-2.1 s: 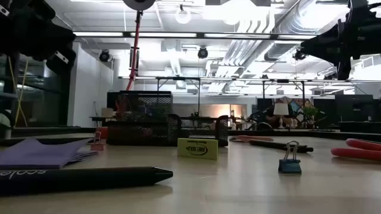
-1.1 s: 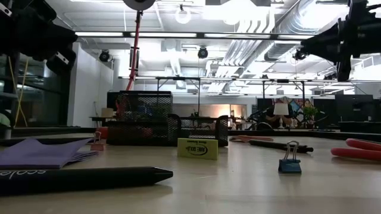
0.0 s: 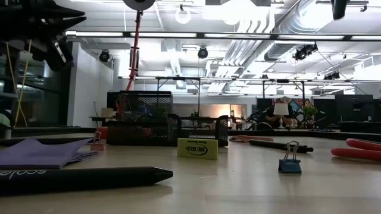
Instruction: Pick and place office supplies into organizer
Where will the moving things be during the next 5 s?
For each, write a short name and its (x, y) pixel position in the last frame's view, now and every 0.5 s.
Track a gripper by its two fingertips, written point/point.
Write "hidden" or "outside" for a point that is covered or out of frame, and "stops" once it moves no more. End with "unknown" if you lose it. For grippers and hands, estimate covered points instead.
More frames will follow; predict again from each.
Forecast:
robot's left gripper: (83, 6)/(83, 5) (79, 4)/(79, 2) outside outside (57, 37)/(35, 15) (75, 76)/(57, 67) (89, 86)/(79, 81) (95, 107)/(82, 105) (96, 120)/(87, 121) (99, 118)/(91, 119) (101, 125)/(92, 127)
robot's right gripper: outside outside outside/(242, 7) outside/(235, 3) (232, 2)/(234, 9) (230, 4)/(233, 11) outside/(229, 2) outside outside stops

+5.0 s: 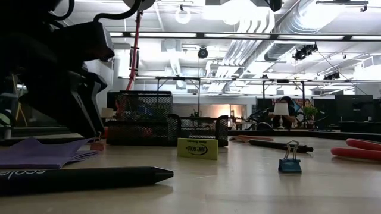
pink binder clip: (97, 143) (97, 143) (97, 143) (97, 143) (97, 143) (97, 143) (97, 142) (97, 139) (107, 118) (127, 92) (137, 97)
robot's left gripper: (101, 125)/(92, 127) (101, 125)/(94, 127) (99, 126)/(95, 127) (98, 126)/(95, 127) (96, 131)/(92, 132) (96, 135)/(92, 136) (96, 134)/(93, 135) (96, 134)/(95, 134) (105, 99)/(105, 99) (133, 83)/(133, 83) (139, 87)/(139, 87)

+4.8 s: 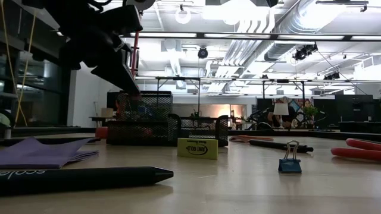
robot's left gripper: (138, 86)/(138, 86) (139, 88)/(139, 88) (138, 92)/(138, 92) (137, 89)/(135, 90) (110, 28)/(109, 27) (50, 48)/(50, 48) (8, 59)/(8, 58) (31, 84)/(30, 77) (56, 108)/(57, 105) (58, 120)/(58, 120) (59, 121)/(59, 121)

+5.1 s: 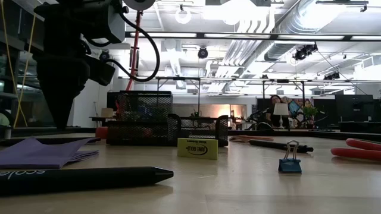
black pen: (48, 141) (48, 141) (48, 141) (48, 141) (48, 141) (48, 141) (47, 141) (47, 141) (46, 138) (46, 134) (45, 131)
robot's left gripper: (59, 121)/(59, 121) (53, 120)/(52, 121) (43, 128)/(42, 130) (42, 131)/(41, 132) (42, 131)/(41, 132) (39, 131)/(38, 132) (37, 133)/(35, 134) (32, 134)/(29, 135) (28, 135)/(28, 135) (27, 135)/(27, 135) (27, 122)/(26, 121)

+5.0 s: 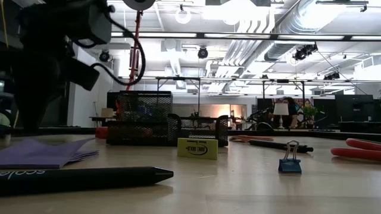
black pen: (45, 131) (51, 73) (133, 34) (161, 56) (162, 71) (152, 110) (150, 113) stops
robot's left gripper: (27, 122)/(26, 121) (30, 57)/(30, 57) (126, 34)/(126, 34) (156, 59)/(156, 58) (156, 73)/(156, 73) (159, 81)/(161, 79) (148, 28)/(148, 23) outside outside outside outside
robot's right gripper: outside outside outside outside outside outside outside outside outside outside/(265, 5) (265, 23)/(274, 34)

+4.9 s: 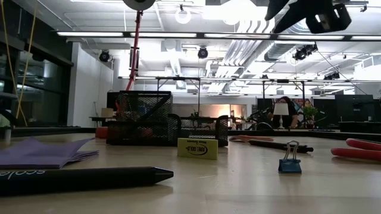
robot's right gripper: (268, 22)/(276, 33) (258, 17)/(266, 29) (254, 10)/(261, 23) (254, 9)/(261, 22) (253, 8)/(260, 21) (249, 5)/(256, 19) (246, 3)/(253, 16) stops

